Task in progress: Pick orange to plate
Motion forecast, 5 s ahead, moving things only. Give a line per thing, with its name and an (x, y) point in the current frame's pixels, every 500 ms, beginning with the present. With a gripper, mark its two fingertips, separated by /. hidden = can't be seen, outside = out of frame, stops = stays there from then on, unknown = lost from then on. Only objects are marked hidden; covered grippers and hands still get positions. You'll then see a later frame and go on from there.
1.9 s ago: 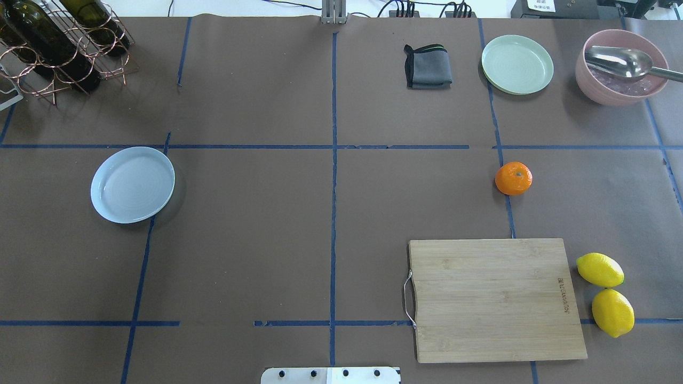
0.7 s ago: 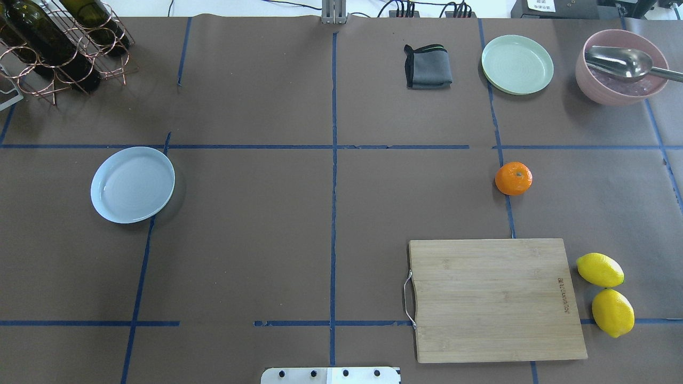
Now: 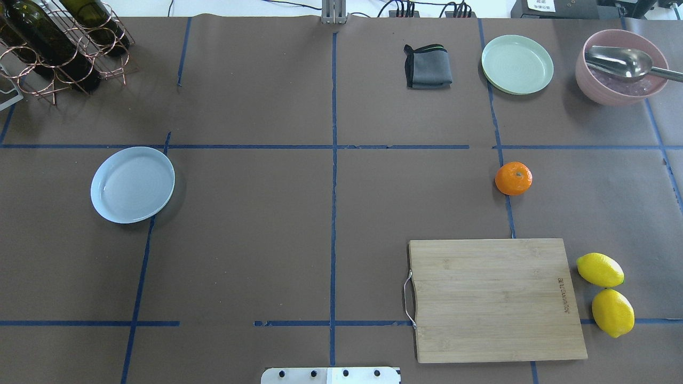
light blue plate: (132, 185) (132, 185) (132, 185) (132, 185) (140, 185) (154, 191) (184, 180) (265, 164) (332, 181) stops
robot's left gripper: outside (4, 145)/(40, 156) (55, 178)/(89, 179) (81, 196)/(105, 194) (97, 197)/(112, 196) (112, 193)/(115, 193) (138, 179)/(139, 179) (226, 167)/(227, 166) (291, 186)/(292, 185) (263, 179)/(286, 177) (107, 126)/(148, 141)

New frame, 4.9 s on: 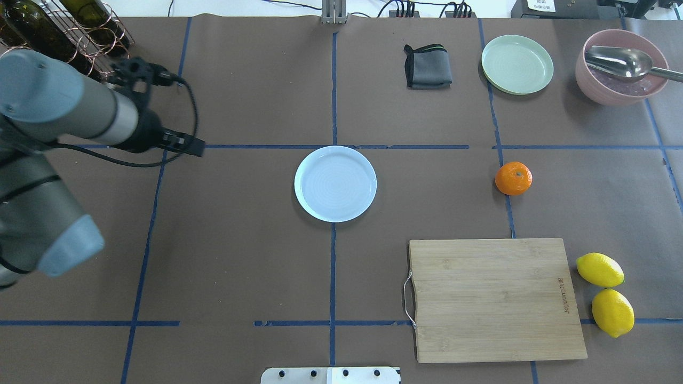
orange: (513, 178) (513, 178) (513, 178) (513, 178) (513, 178) (513, 178) (513, 178) (513, 178) (511, 178) (503, 175) (458, 166)
robot's left gripper: (161, 144)/(202, 153) outside outside outside outside stops
robot's right gripper: outside outside outside outside (578, 142)/(614, 132) (512, 164)/(549, 156) (502, 179)/(538, 169) (498, 187)/(534, 176) (492, 184)/(526, 174) (487, 180)/(514, 171) (434, 164)/(463, 159)

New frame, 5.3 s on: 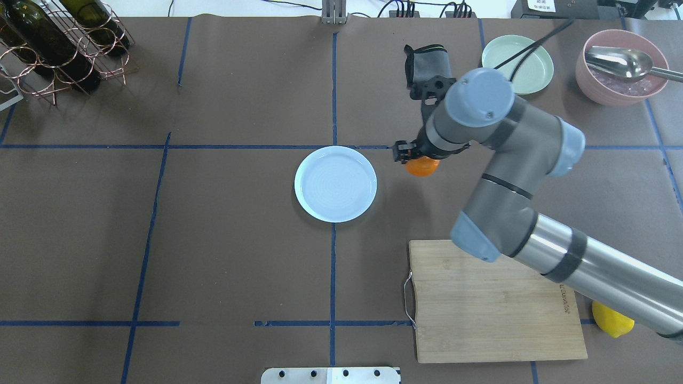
orange: (422, 160) (361, 168) (337, 176) stops
robot's right gripper: (386, 157)/(417, 154) (328, 162)/(358, 161) (321, 177)/(351, 176) (318, 165)/(356, 164) (389, 108)/(428, 102) (537, 70)/(571, 57) (658, 83)/outside outside outside outside outside

